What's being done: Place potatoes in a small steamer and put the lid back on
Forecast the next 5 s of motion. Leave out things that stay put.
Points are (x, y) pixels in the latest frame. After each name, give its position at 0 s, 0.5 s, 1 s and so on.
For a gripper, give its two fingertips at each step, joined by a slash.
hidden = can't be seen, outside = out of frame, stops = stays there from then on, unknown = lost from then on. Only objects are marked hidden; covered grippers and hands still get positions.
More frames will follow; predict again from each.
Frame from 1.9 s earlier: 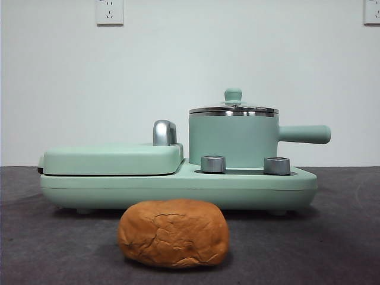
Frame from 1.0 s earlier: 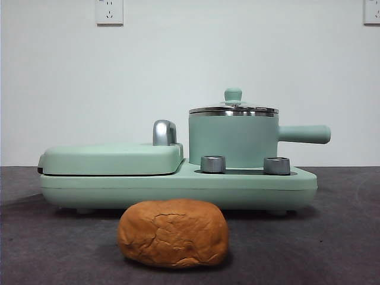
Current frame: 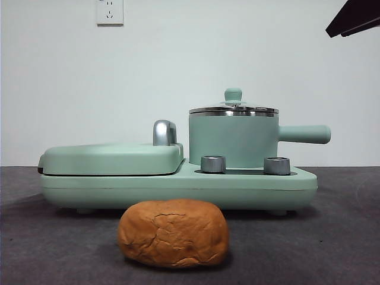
left gripper: outside outside (119, 27)/(135, 17) (170, 54)/(189, 46) (206, 66)/(225, 60) (226, 79)/(246, 74) (227, 94)/(248, 90) (227, 98)/(247, 94) (236, 97)/(245, 95) (237, 97)/(244, 95) (236, 94)/(242, 91)
right gripper: (328, 34)/(343, 35) (323, 29)/(340, 32) (320, 25)/(338, 31) stops

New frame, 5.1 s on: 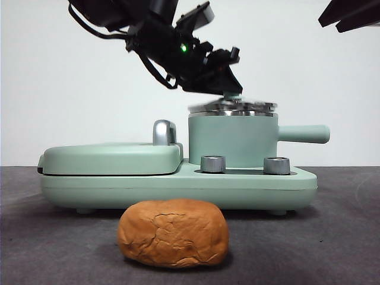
glass lid with green knob: (233, 102) (224, 65) (204, 28) (158, 19) (125, 15) (104, 16) (102, 20) (102, 20) (101, 21) (103, 20) (104, 20)
brown potato: (173, 233) (173, 233) (173, 233) (173, 233) (173, 233) (173, 233) (173, 233) (170, 237) (218, 153) (257, 44) (242, 51)
left gripper: (236, 93)/(242, 91) (227, 54)/(234, 50) (206, 12)/(214, 9) (164, 0)/(175, 0) outside (102, 5)/(118, 2) (102, 5)/(118, 2) (102, 5)/(118, 2) (101, 6)/(117, 3) (104, 5)/(119, 1) (104, 5)/(120, 1)
right gripper: (320, 24)/(338, 30) (321, 26)/(339, 33) (320, 28)/(337, 35) (305, 43)/(322, 52) (251, 82)/(268, 92) (200, 136)/(222, 137) (173, 203)/(199, 189) (171, 247)/(198, 229) (218, 153)/(256, 153) (252, 37)/(287, 49) (237, 47)/(267, 54)

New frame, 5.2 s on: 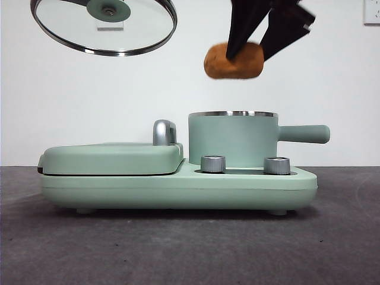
glass lid with green knob: (104, 20) (104, 20) (104, 20) (104, 20) (105, 19) (120, 18) (153, 21) (197, 58) (226, 68) (230, 96) (233, 100)
brown potato: (234, 61) (233, 97) hidden hidden hidden hidden hidden hidden hidden hidden hidden
left gripper: (104, 5)/(120, 1) (104, 5)/(120, 1) (104, 5)/(120, 1) (104, 5)/(120, 1) (105, 4)/(120, 1) (120, 3)/(134, 0) (152, 5)/(164, 2) (199, 44)/(208, 39) (229, 58)/(236, 53) (235, 87)/(241, 84) (237, 92)/(243, 89)
right gripper: (229, 58)/(256, 63) (228, 96)/(252, 99) (229, 120)/(250, 121) (228, 130)/(247, 129) (241, 91)/(260, 92) (262, 39)/(280, 44) outside outside outside outside outside

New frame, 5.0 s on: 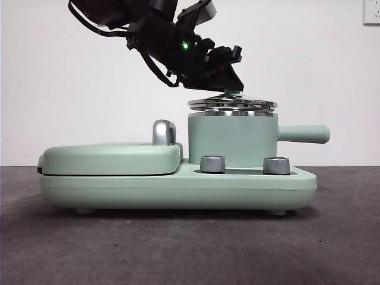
left gripper: (237, 91)/(243, 88) (239, 94)/(245, 92) (237, 96)/(243, 94) (237, 97)/(243, 94) (238, 97)/(244, 94) (238, 97)/(244, 94) (238, 98)/(244, 95) (234, 99)/(247, 96) (228, 99)/(250, 94) (208, 84)/(232, 73) (168, 56)/(191, 40)

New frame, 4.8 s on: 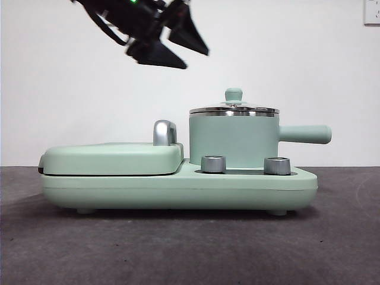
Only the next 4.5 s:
left gripper: (186, 66)/(208, 53) (147, 42)/(169, 25) (94, 28)/(119, 7) outside outside outside outside outside outside outside

